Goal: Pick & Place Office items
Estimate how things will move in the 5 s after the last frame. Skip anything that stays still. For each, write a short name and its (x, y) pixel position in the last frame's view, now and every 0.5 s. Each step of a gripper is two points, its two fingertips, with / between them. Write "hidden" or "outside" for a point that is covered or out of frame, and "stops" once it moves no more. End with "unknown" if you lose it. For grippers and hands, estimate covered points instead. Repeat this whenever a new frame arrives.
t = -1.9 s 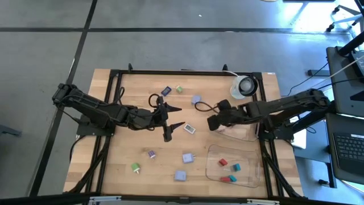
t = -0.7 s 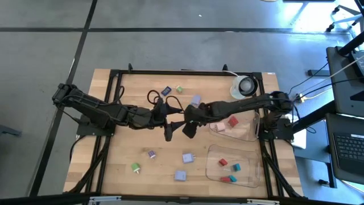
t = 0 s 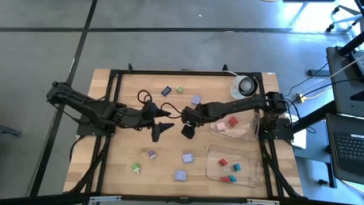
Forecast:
white eraser: hidden hidden hidden hidden hidden hidden (188, 100) (192, 93) (192, 101) (216, 129) (226, 161)
robot's left gripper: (171, 114)/(174, 124) (160, 121)/(160, 131) (156, 117)/(156, 127) (156, 116)/(156, 127) (156, 114)/(157, 124) (156, 114)/(157, 124) (156, 111)/(157, 122) (157, 108)/(160, 119) (160, 110)/(163, 121) stops
robot's right gripper: (186, 128)/(192, 118) (186, 127)/(191, 116) (187, 130)/(190, 119) (189, 133)/(191, 122) (189, 132)/(190, 125) (188, 128)/(189, 124) (186, 103)/(190, 99) (189, 96)/(192, 91) (188, 105)/(191, 100) (215, 133)/(216, 128) (228, 162)/(230, 158)

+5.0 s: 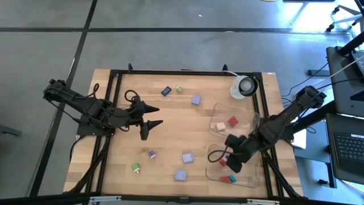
white eraser: (226, 161) hidden hidden (226, 170) stops
green charger plug: (136, 168) (136, 168) (136, 168) (136, 168) (136, 168) hidden hidden hidden (170, 136) (181, 114) (179, 110)
robot's left gripper: (160, 110)/(163, 121) (158, 112)/(161, 123) (150, 129)/(151, 140) (134, 155)/(126, 164) (139, 162)/(130, 170) (141, 165)/(133, 171) (141, 166)/(137, 170) (153, 159)/(150, 164) (174, 136)/(174, 142) (178, 102)/(179, 109) (178, 106)/(179, 113)
robot's right gripper: (228, 162)/(230, 158) (230, 166)/(233, 163) (229, 166)/(234, 162) (230, 170)/(236, 164) (230, 170)/(236, 164) (230, 169)/(236, 164) (230, 170)/(236, 164) (221, 166)/(225, 160) (215, 146)/(218, 140) (212, 128)/(215, 120) (210, 126)/(212, 118)

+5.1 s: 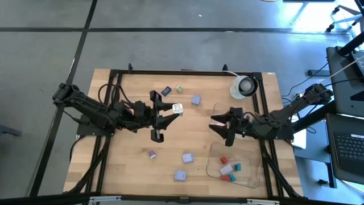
green charger plug: (178, 109) (185, 103) (193, 103) (195, 107) (195, 107) (195, 108) (195, 108) (192, 111) (196, 114) hidden hidden
robot's left gripper: (178, 105)/(179, 113) (185, 97)/(187, 103) (194, 101)/(195, 107) (195, 102)/(194, 106) (195, 103)/(195, 105) (196, 104)/(195, 106) (196, 103)/(195, 105) (195, 101)/(195, 103) (194, 92)/(196, 95) stops
robot's right gripper: (209, 125)/(211, 117) (207, 119)/(207, 109) (194, 122)/(195, 110) (194, 118)/(197, 105) (197, 111)/(202, 98) (195, 116)/(199, 102) (193, 116)/(196, 103) (193, 113)/(196, 104) (194, 118)/(196, 110) (217, 115)/(220, 109) (232, 122)/(237, 118)

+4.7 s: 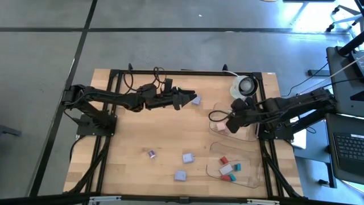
dark blue eraser: hidden hidden hidden hidden hidden hidden hidden (182, 100) (195, 108) (195, 112) (193, 111)
robot's left gripper: (195, 92)/(197, 95) (194, 96)/(197, 99) (187, 96)/(193, 103) (166, 88)/(173, 95) (162, 90)/(169, 95) (163, 91)/(168, 95) (165, 95)/(168, 98) (179, 99)/(182, 103) (194, 109)/(195, 114) stops
robot's right gripper: (227, 116)/(231, 112) (233, 124)/(238, 120) (230, 125)/(236, 122) (226, 126)/(233, 122) (221, 119)/(227, 113) (220, 112)/(226, 105) (219, 117)/(225, 111) stops

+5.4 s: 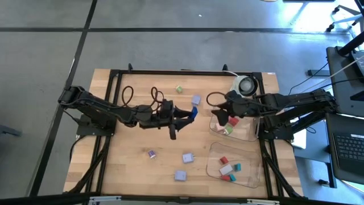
dark blue eraser: (193, 113) (194, 120) (193, 131) (196, 132) (199, 131) (200, 133) hidden hidden hidden hidden hidden
robot's left gripper: (193, 114)/(194, 119) (194, 121)/(194, 125) (193, 131)/(192, 134) (192, 136)/(191, 140) (198, 132)/(197, 135) (198, 132)/(197, 135) (198, 129)/(196, 133) (198, 121)/(197, 126) (193, 129)/(192, 133) (193, 131)/(193, 135) (192, 141)/(191, 145)
robot's right gripper: (212, 112)/(218, 106) (206, 107)/(212, 101) (198, 127)/(197, 116) (201, 135)/(196, 123) (197, 138)/(192, 127) (196, 135)/(194, 132) (202, 132)/(201, 130) (231, 144)/(230, 142) (235, 160)/(236, 158) (231, 159)/(231, 157) (229, 160)/(230, 156)

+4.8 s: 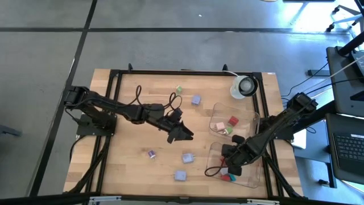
purple charger plug: (152, 154) (152, 154) hidden hidden hidden hidden hidden (169, 148) (182, 129) (184, 125) (185, 121)
robot's left gripper: (193, 135)/(193, 138) (185, 152)/(184, 157) (164, 152)/(162, 160) (154, 151)/(147, 158) (154, 151)/(148, 157) (154, 151)/(148, 157) (156, 153)/(151, 158) (173, 147)/(172, 152) (183, 125)/(183, 131) (187, 117)/(187, 123) (188, 116)/(187, 121)
robot's right gripper: (230, 159)/(230, 156) (227, 163)/(229, 156) (222, 153)/(222, 143) (219, 129)/(222, 119) (219, 142)/(220, 131) (222, 151)/(222, 140) (221, 148)/(221, 137) (221, 148)/(220, 137) (215, 130)/(218, 119) (202, 128)/(204, 115) (191, 124)/(193, 111)

